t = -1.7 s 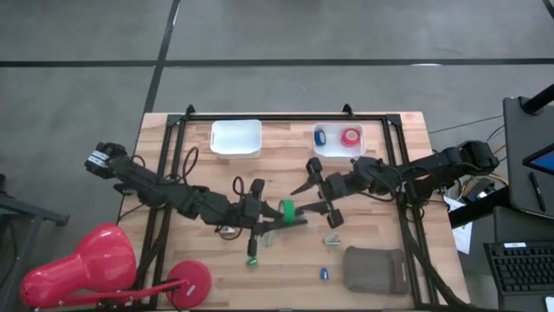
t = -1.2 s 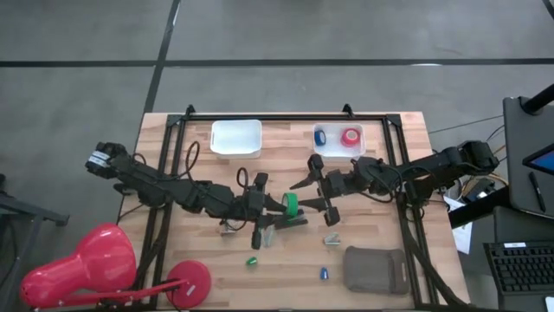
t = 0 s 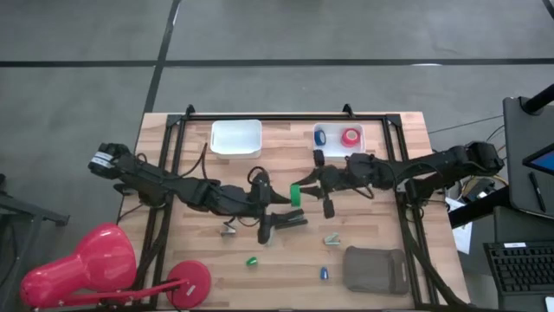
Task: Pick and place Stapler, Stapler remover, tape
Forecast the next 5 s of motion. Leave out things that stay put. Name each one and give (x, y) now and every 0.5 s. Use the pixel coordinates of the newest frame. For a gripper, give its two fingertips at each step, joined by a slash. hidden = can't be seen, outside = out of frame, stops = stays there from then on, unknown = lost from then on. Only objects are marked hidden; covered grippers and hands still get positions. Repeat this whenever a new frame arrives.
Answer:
green tape roll: (295, 195) (323, 155) (333, 142) (334, 144) stops
robot's left gripper: (292, 202)/(293, 215) (285, 193)/(289, 206) (278, 196)/(282, 207) (277, 196)/(282, 207) (277, 196)/(281, 207) (274, 197)/(279, 208) (273, 198)/(278, 209) (272, 201)/(276, 212) (272, 206)/(275, 217) stops
robot's right gripper: (293, 186)/(293, 184) (325, 150)/(326, 148) (341, 138)/(342, 137) (338, 147)/(342, 143) (334, 142)/(341, 136) (325, 154)/(329, 146) (325, 198)/(323, 188) (330, 219)/(328, 212) (336, 232)/(334, 226) (336, 237)/(334, 231) (334, 235)/(334, 234)

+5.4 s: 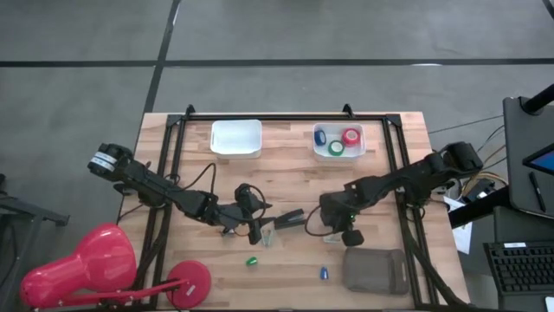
pale teal staple remover: (332, 238) (359, 239) (363, 251) (364, 260) stops
robot's left gripper: (272, 206)/(275, 217) (272, 207)/(275, 218) (269, 217)/(272, 228) (257, 226)/(260, 237) (262, 231)/(260, 241) (263, 231)/(261, 239) (265, 236)/(265, 236) (274, 239)/(274, 239) (269, 235)/(269, 239) (269, 235)/(269, 243) (269, 238)/(269, 238)
robot's right gripper: (334, 233)/(334, 233) (356, 238)/(356, 237) (370, 255)/(370, 255) (369, 256)/(369, 255) (369, 258)/(367, 252) (367, 261)/(366, 254) (367, 261)/(365, 255) (372, 264)/(370, 261) (360, 259)/(358, 256) (357, 257)/(355, 254) (352, 252)/(351, 249)

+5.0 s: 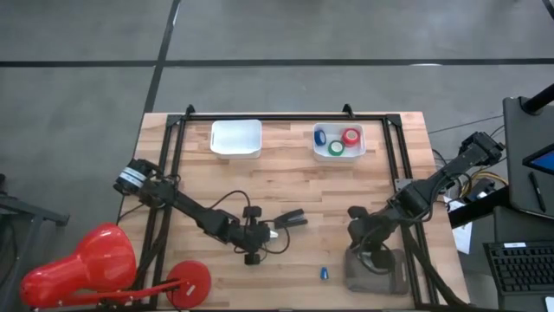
white staple remover: (272, 234) (283, 235) (292, 234) (293, 232) (293, 231) (294, 231) hidden hidden hidden hidden (359, 270)
robot's left gripper: (269, 238)/(269, 238) (281, 239)/(281, 239) (291, 238)/(291, 238) (291, 235)/(291, 235) (292, 234)/(292, 234) (292, 232)/(292, 232) (294, 230)/(294, 238) (297, 231)/(297, 240) (295, 231)/(296, 241) (281, 232)/(283, 240) (258, 233)/(260, 241)
robot's right gripper: (353, 253)/(352, 250) (328, 232)/(327, 227) (306, 225)/(306, 216) (293, 227)/(293, 217) (291, 226)/(291, 220) (291, 223)/(291, 223) (294, 223)/(294, 223) (319, 236)/(319, 236) (354, 250)/(354, 250) (361, 261)/(361, 261) (363, 266)/(362, 259)

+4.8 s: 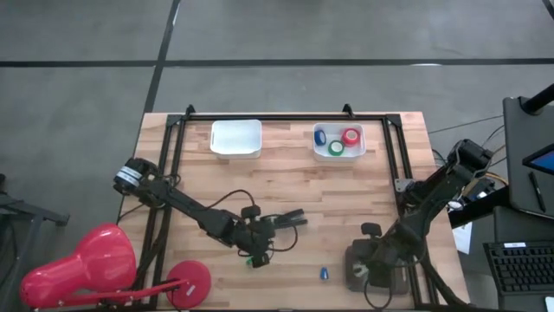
dark metal staple remover: hidden hidden (230, 214) hidden hidden (230, 216) (230, 215) (232, 213) (243, 203) (255, 195) (273, 196)
robot's left gripper: (270, 234)/(272, 242) (231, 237)/(233, 243) (220, 234)/(222, 240) (231, 211)/(233, 215) (223, 194)/(228, 198) (225, 205)/(233, 210) (227, 207)/(233, 211) (229, 209)/(231, 210) (241, 207)/(241, 208) (255, 199)/(255, 199) (274, 202)/(275, 203)
robot's right gripper: (363, 264)/(362, 259) (364, 267)/(362, 258) (362, 268)/(361, 259) (361, 267)/(360, 258) (360, 268)/(358, 260) (359, 267)/(358, 261) (358, 266)/(357, 262) (358, 266)/(357, 262) (358, 266)/(357, 263) (339, 258)/(338, 254) (313, 235)/(314, 223)

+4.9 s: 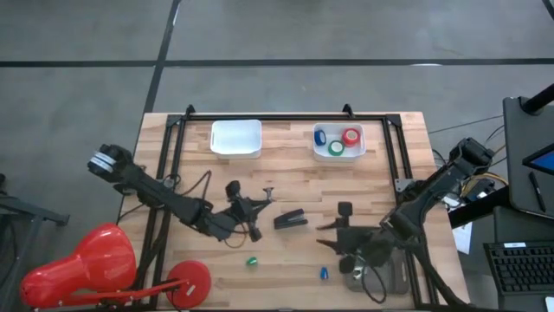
dark metal staple remover: (268, 193) (290, 205) (300, 218) (301, 219) (302, 220) (302, 221) (311, 223) (348, 250) (358, 265) stops
robot's left gripper: (270, 201)/(270, 202) (292, 212)/(292, 212) (299, 222)/(299, 222) (299, 222)/(300, 223) (300, 222)/(300, 223) (300, 222)/(301, 226) (299, 218)/(302, 230) (299, 218)/(302, 230) (304, 229)/(306, 241) (310, 240)/(310, 252) (321, 251)/(320, 262)
robot's right gripper: (318, 240)/(318, 230) (306, 228)/(308, 215) (305, 226)/(306, 216) (304, 228)/(305, 221) (304, 224)/(304, 224) (304, 225)/(304, 225) (317, 227)/(317, 227) (357, 259)/(357, 259) (370, 268)/(370, 268) (368, 268)/(368, 268) (367, 270)/(366, 262)

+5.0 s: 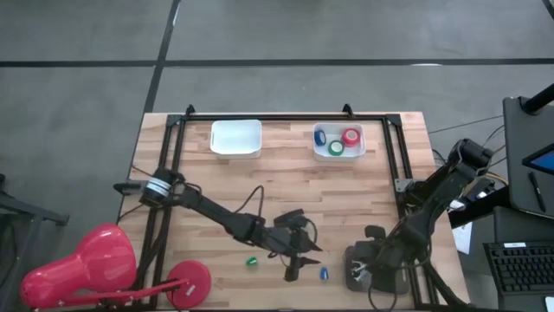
robot's left gripper: (321, 251)/(320, 262) (325, 266)/(323, 277) (324, 266)/(322, 282) (326, 266)/(324, 282) (326, 264)/(324, 280) (326, 262)/(325, 278) (326, 263)/(326, 274) (318, 245)/(318, 256) (298, 211)/(300, 223) (245, 156)/(254, 163) (229, 140)/(238, 142)
robot's right gripper: (367, 270)/(366, 262) (369, 269)/(368, 261) (368, 266)/(367, 260) (368, 266)/(366, 261) (367, 265)/(366, 261) (367, 265)/(366, 261) (366, 264)/(365, 260) (357, 254)/(356, 250) (348, 247)/(347, 245) (339, 239)/(338, 237) (335, 230)/(334, 228)

